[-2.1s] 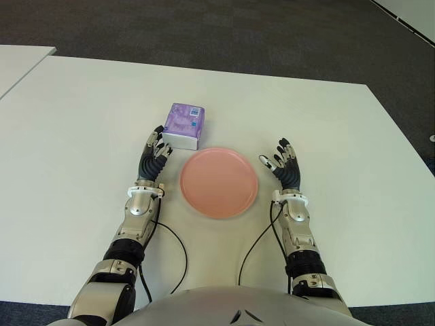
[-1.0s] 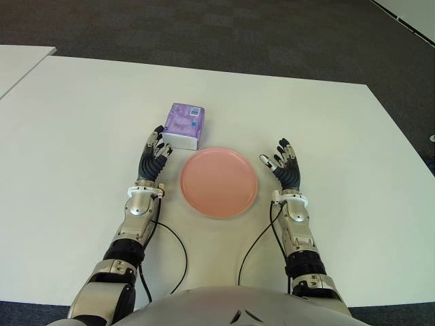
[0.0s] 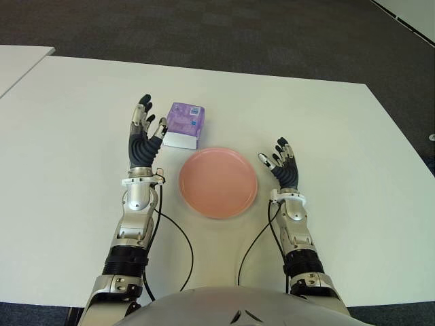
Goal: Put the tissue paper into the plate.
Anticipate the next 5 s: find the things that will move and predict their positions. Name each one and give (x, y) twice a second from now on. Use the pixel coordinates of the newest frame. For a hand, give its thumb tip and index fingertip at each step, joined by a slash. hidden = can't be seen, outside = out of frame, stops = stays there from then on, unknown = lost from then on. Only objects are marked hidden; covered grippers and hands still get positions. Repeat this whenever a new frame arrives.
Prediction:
hand on the left: (164, 120)/(148, 96) (169, 116)/(157, 84) (174, 113)/(165, 72) (180, 115)/(176, 69) (185, 139)/(195, 100) (186, 154)/(205, 121) (181, 154)/(203, 124) (177, 153)/(199, 123) (181, 143)/(199, 110) (184, 138)/(197, 104) (186, 136)/(194, 102)

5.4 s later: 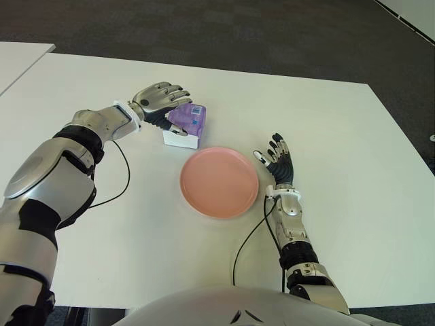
hand on the left: (187, 134)/(192, 101) (186, 139)/(191, 107) (184, 146)/(190, 116) (184, 147)/(190, 116) (184, 147)/(190, 116) (187, 148)/(191, 117) (187, 153)/(190, 120) stops

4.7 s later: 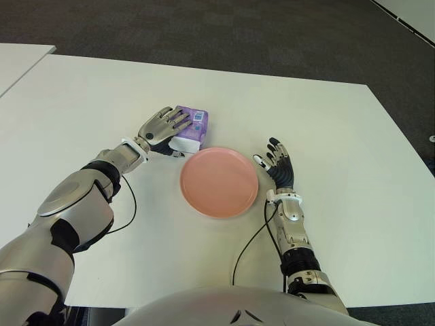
purple tissue pack: (189, 129) (187, 130) (185, 130) (186, 130) (185, 130) (181, 125) (180, 102) (191, 58) (228, 71) (227, 102) (226, 133)
hand on the left: (184, 156)/(192, 122) (184, 153)/(192, 121) (189, 149)/(192, 122) (195, 147)/(194, 120) (196, 146)/(191, 119) (192, 140)/(184, 113) (192, 117)/(180, 87) (206, 79)/(187, 40) (235, 103)/(220, 57) (228, 130)/(223, 90) (222, 158)/(227, 123)
hand on the right: (254, 156)/(271, 139) (253, 156)/(270, 139) (252, 156)/(268, 139) (253, 156)/(266, 141) (254, 154)/(265, 141) stops

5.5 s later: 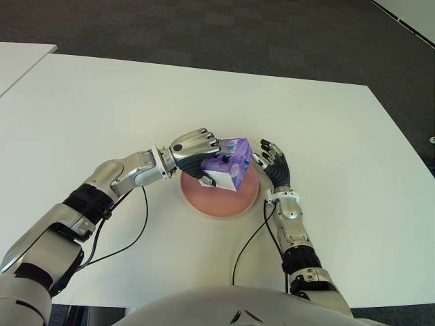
purple tissue pack: (225, 164) (209, 166) (209, 164) (211, 164) (214, 164) (217, 165) (220, 166) stops
hand on the left: (215, 185)/(230, 156) (207, 187)/(223, 161) (207, 185)/(222, 159) (209, 185)/(224, 157) (211, 185)/(226, 154) (213, 182)/(229, 150) (215, 177)/(234, 144) (212, 163)/(235, 127) (190, 115)/(204, 80) (161, 78)/(153, 55) (165, 107)/(147, 91)

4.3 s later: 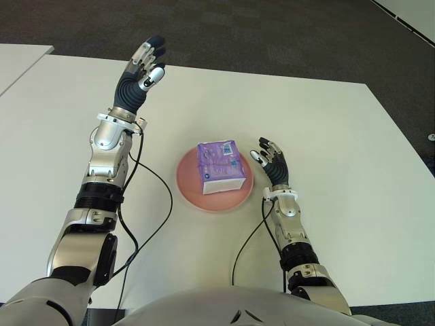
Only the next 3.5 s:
hand on the left: (163, 66)/(163, 39) (158, 96)/(139, 79) (177, 123)/(159, 107) (175, 136)/(161, 121) (175, 138)/(163, 122) (168, 140)/(153, 125) (166, 140)/(150, 127) (170, 141)/(156, 128)

